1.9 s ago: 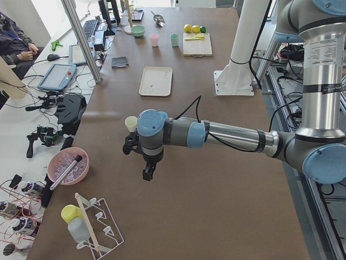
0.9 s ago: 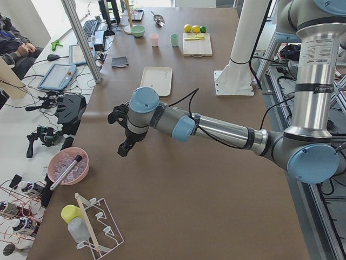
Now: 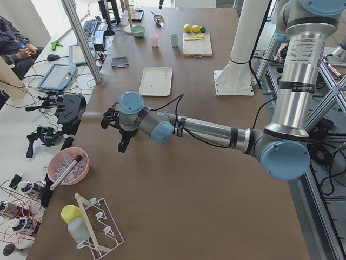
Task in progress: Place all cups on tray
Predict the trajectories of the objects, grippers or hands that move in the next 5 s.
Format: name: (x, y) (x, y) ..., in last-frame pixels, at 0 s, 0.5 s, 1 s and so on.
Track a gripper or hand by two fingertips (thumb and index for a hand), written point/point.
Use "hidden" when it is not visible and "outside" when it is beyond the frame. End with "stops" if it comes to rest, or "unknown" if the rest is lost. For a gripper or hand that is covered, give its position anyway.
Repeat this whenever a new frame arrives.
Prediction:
pale yellow cup: hidden (131, 124) (131, 124) (131, 124) (131, 110) (136, 96) (142, 89) (145, 85) stops
hand on the left: (26, 50)/(29, 54) (28, 51)/(32, 54) (19, 47)/(24, 51) (11, 43)/(16, 47) (13, 46)/(17, 50) (14, 47)/(18, 50) stops
hand on the right: (30, 49)/(34, 54) (30, 50)/(34, 55) (23, 52)/(25, 57) (15, 54)/(16, 60) (16, 55)/(17, 61) stops
robot's left gripper: (123, 150)/(131, 134) (123, 139)/(129, 125) (126, 133)/(131, 120) (129, 134)/(132, 126) (129, 119)/(129, 119) (136, 95)/(136, 95) (143, 88)/(143, 88) (145, 89)/(145, 86) (129, 91)/(133, 81) (123, 95)/(128, 84) (122, 96)/(128, 85)
robot's right gripper: (160, 10)/(161, 6) (158, 20)/(159, 15) (158, 21)/(159, 17) (158, 22)/(159, 17) (158, 22)/(159, 17) (158, 22)/(159, 17) (158, 22)/(159, 17) (159, 23)/(160, 18) (162, 28)/(164, 23) (171, 35)/(172, 29) (175, 39)/(175, 33)

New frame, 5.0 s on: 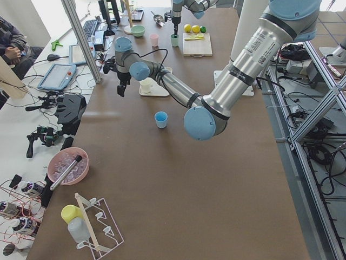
green cup: (175, 40) (171, 43) (168, 46) (164, 57) (164, 66) (164, 69) (164, 69) (164, 69) (164, 69) (164, 69) hidden
blue cup: (161, 120) (161, 120) (161, 120) (161, 120) (161, 120) (161, 120) (161, 120) (161, 120) (161, 118) (162, 107) (162, 94)
robot's left gripper: (122, 96)/(128, 86) (123, 97)/(128, 86) (124, 99)/(129, 88) (124, 101)/(130, 90) (125, 102)/(130, 91) (127, 104)/(133, 92) (145, 121)/(149, 109) (159, 130)/(162, 118) (162, 129)/(164, 121) (157, 107)/(158, 104) (159, 97)/(159, 97)
robot's right gripper: (175, 39)/(175, 34) (174, 39)/(174, 39) (168, 44)/(168, 44) (164, 59)/(164, 58) (164, 66)/(164, 65) (157, 60)/(160, 55) (146, 38)/(148, 33) (145, 27)/(146, 22) (147, 27)/(148, 21) stops

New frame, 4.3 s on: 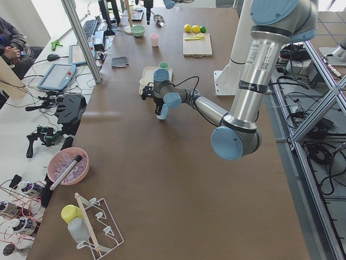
blue cup: (162, 112) (162, 97) (162, 91) (162, 87) stops
pink cup: (154, 40) (154, 40) (154, 40) (154, 40) (154, 40) (154, 40) (154, 40) (154, 40) (152, 44) (149, 51) (149, 56)
robot's left gripper: (159, 116)/(160, 110) (158, 98)/(159, 98) (159, 93)/(159, 93) (160, 85)/(160, 85) (161, 84)/(161, 84) (156, 85)/(156, 78) (137, 95)/(141, 84) (133, 99)/(138, 87) (134, 100)/(138, 88) (135, 102)/(139, 91) (128, 121)/(135, 109)
robot's right gripper: (148, 26)/(149, 21) (149, 26)/(149, 20) (149, 25)/(149, 20) (150, 26)/(150, 21) (150, 26)/(151, 21) (151, 29)/(151, 23) (153, 37)/(153, 31) (156, 42)/(156, 38) (153, 42)/(153, 42) (149, 50)/(149, 49) (151, 60)/(151, 60)

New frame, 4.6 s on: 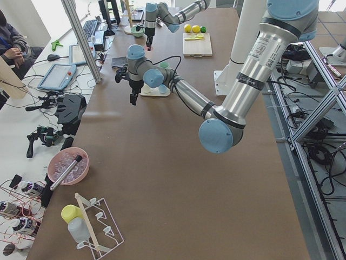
pink cup: (148, 52) (149, 57) (150, 63) (151, 68) stops
hand on the left: (17, 48)/(21, 53) (16, 48)/(20, 52) (16, 47)/(20, 51) (16, 47)/(19, 51) (16, 47)/(19, 51) (16, 47)/(19, 51) (16, 47)/(19, 51) (16, 47)/(19, 51) (16, 48)/(20, 52) (17, 49)/(21, 53) (23, 52)/(27, 55)
hand on the right: (17, 60)/(18, 67) (17, 58)/(19, 65) (18, 57)/(19, 63) (18, 55)/(19, 62) (19, 55)/(20, 61) (19, 55)/(21, 61) (19, 55)/(21, 61) (19, 55)/(21, 61) (18, 51)/(21, 57) (18, 48)/(21, 52) (24, 49)/(28, 54)
robot's left gripper: (134, 105)/(139, 93) (127, 124)/(134, 112) (127, 129)/(135, 116) (130, 134)/(137, 121) (143, 160)/(148, 145) (145, 177)/(152, 159) (151, 189)/(156, 169) (152, 190)/(157, 170) (149, 186)/(155, 167) stops
robot's right gripper: (149, 52)/(149, 52) (151, 62)/(152, 62) (150, 66)/(152, 63) (144, 59)/(147, 53) (144, 37)/(145, 31) (159, 14)/(157, 10) (172, 9)/(171, 4) (173, 3)/outside stops

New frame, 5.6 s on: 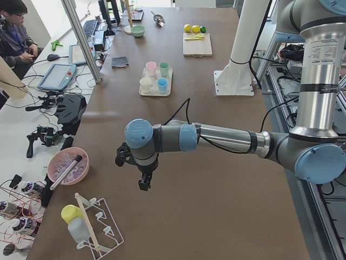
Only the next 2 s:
hand on the left: (30, 54)/(33, 57) (38, 50)/(41, 53) outside outside outside
hand on the right: (31, 50)/(35, 56) (38, 47)/(42, 51) outside outside outside

